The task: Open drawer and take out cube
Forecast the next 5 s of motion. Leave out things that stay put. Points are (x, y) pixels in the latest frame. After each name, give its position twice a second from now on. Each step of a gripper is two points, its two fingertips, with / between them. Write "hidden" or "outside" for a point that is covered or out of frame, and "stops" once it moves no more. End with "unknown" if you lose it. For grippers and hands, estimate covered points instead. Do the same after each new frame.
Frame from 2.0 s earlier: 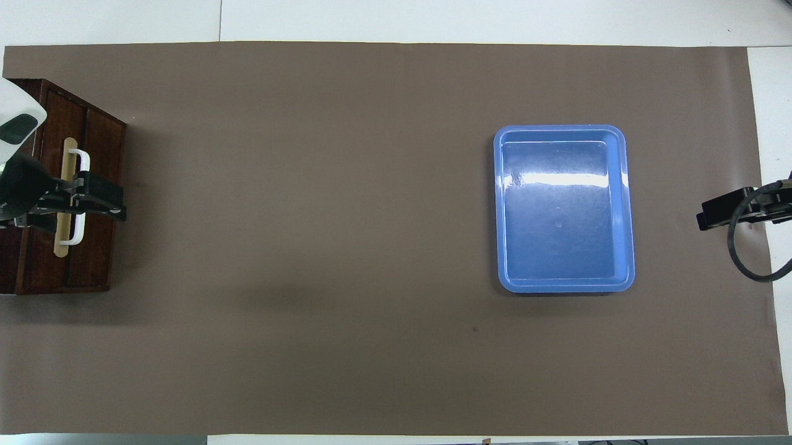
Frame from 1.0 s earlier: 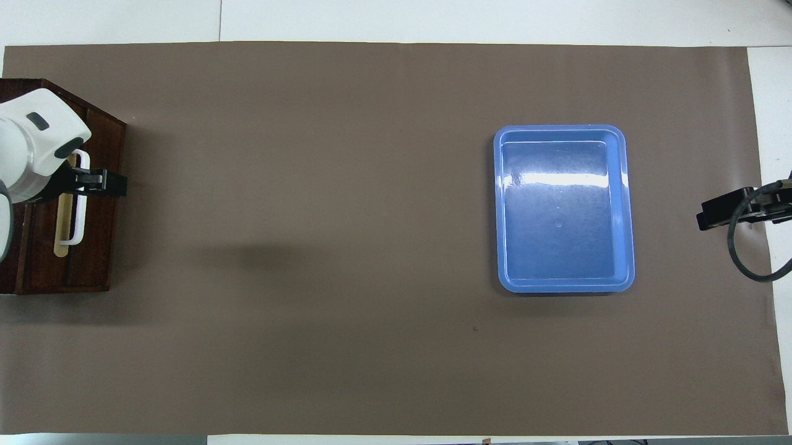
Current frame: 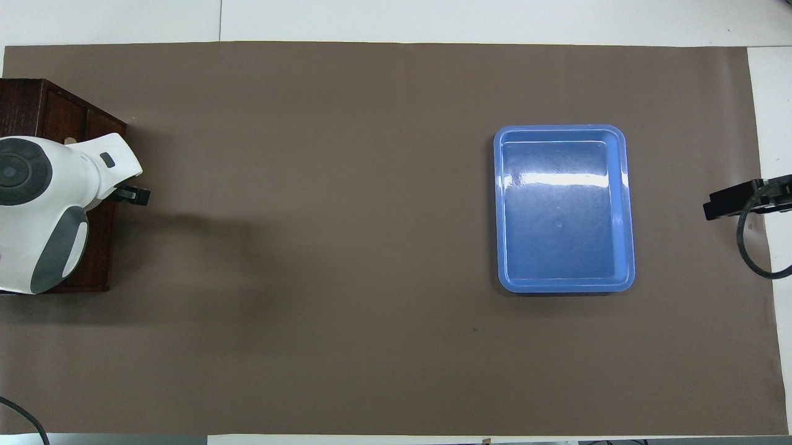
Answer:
wooden drawer with white handle: (20, 195) (23, 195) (62, 193) (100, 194) stops
yellow cube: hidden hidden (61, 194) (103, 198) hidden (111, 199) (109, 196) (113, 191) (181, 177) (338, 210) (386, 216)
robot's left gripper: (129, 190)/(73, 177) (133, 188)/(79, 175) (219, 183)/(168, 181) (230, 176)/(177, 182) (130, 139)/(74, 162) (91, 157)/(63, 204) (99, 175)/(83, 222) (90, 168)/(83, 198) (169, 154)/(163, 188) (320, 188)/(318, 223) (369, 199)/(372, 230)
robot's right gripper: (779, 204)/(710, 211) (782, 200)/(714, 207) outside/(727, 179) outside/(730, 168) outside/(745, 171) outside/(753, 182) (791, 206)/(725, 199) (684, 239)/(634, 209) (574, 239)/(540, 197) (508, 246)/(484, 201) (445, 243)/(432, 196)

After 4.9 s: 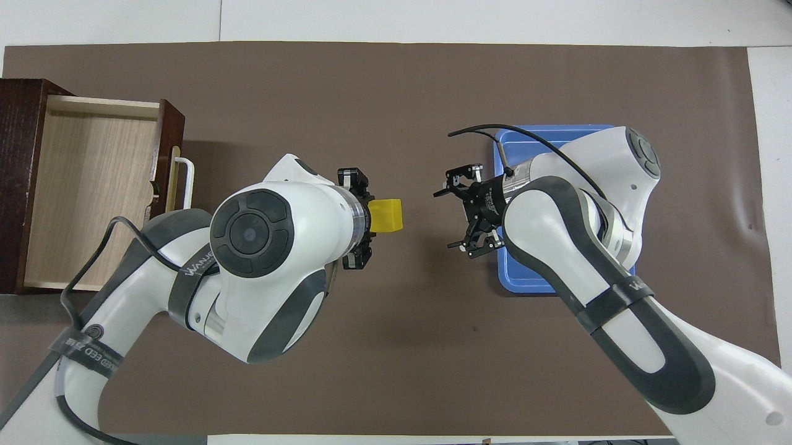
wooden drawer with white handle: (104, 195) (104, 195) (104, 195) (104, 195) (104, 195) (104, 195) (104, 195) (101, 194) (53, 195) (25, 195) (20, 195)
yellow cube: (385, 215) (392, 220) (398, 229) (398, 228) (397, 222) (406, 201) (473, 170) (546, 166) (560, 162) (568, 162) (570, 167)
robot's left gripper: (368, 197)/(369, 228) (375, 205)/(379, 235) (382, 215)/(385, 245) (379, 212)/(383, 241) (376, 208)/(380, 238) (340, 189)/(349, 230) (239, 158)/(247, 208) (164, 146)/(167, 197) (105, 145)/(101, 197) (63, 151)/(56, 202) (69, 154)/(53, 203)
robot's right gripper: (451, 243)/(437, 197) (412, 249)/(400, 201) (407, 245)/(396, 197) (399, 243)/(391, 207) (392, 240)/(385, 210) (397, 222)/(390, 192) (469, 188)/(465, 157) (547, 185)/(545, 156) (553, 181)/(551, 155) (557, 175)/(555, 149) (562, 181)/(559, 156)

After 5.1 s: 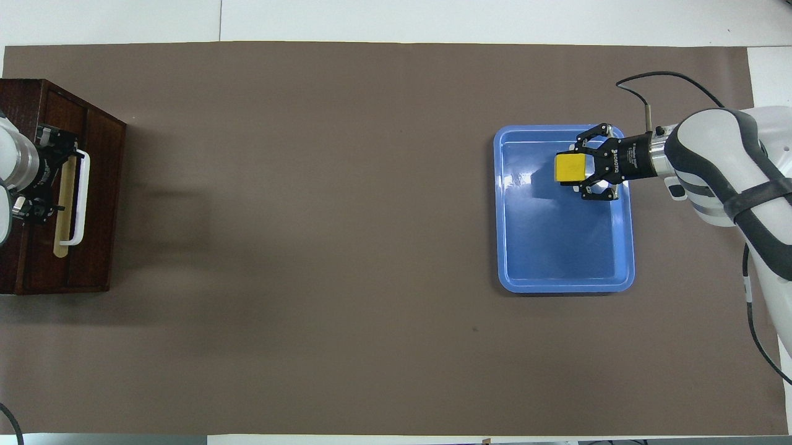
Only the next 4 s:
yellow cube: (570, 168) (549, 186) (531, 215) (530, 229) stops
robot's left gripper: (72, 154)/(55, 202) (107, 140)/(79, 188) (135, 194)/(73, 219) (145, 230)/(79, 239) (157, 232)/(91, 239) (156, 234)/(90, 240) (117, 224)/(49, 236) (110, 223)/(42, 236) (110, 223)/(42, 236)
robot's right gripper: (560, 182)/(557, 156) (538, 202)/(536, 176) (521, 228)/(518, 202) (522, 242)/(519, 217) (528, 253)/(523, 211) (531, 240)/(528, 195) (584, 219)/(569, 168) (703, 204)/(651, 178) (770, 189)/(703, 196)

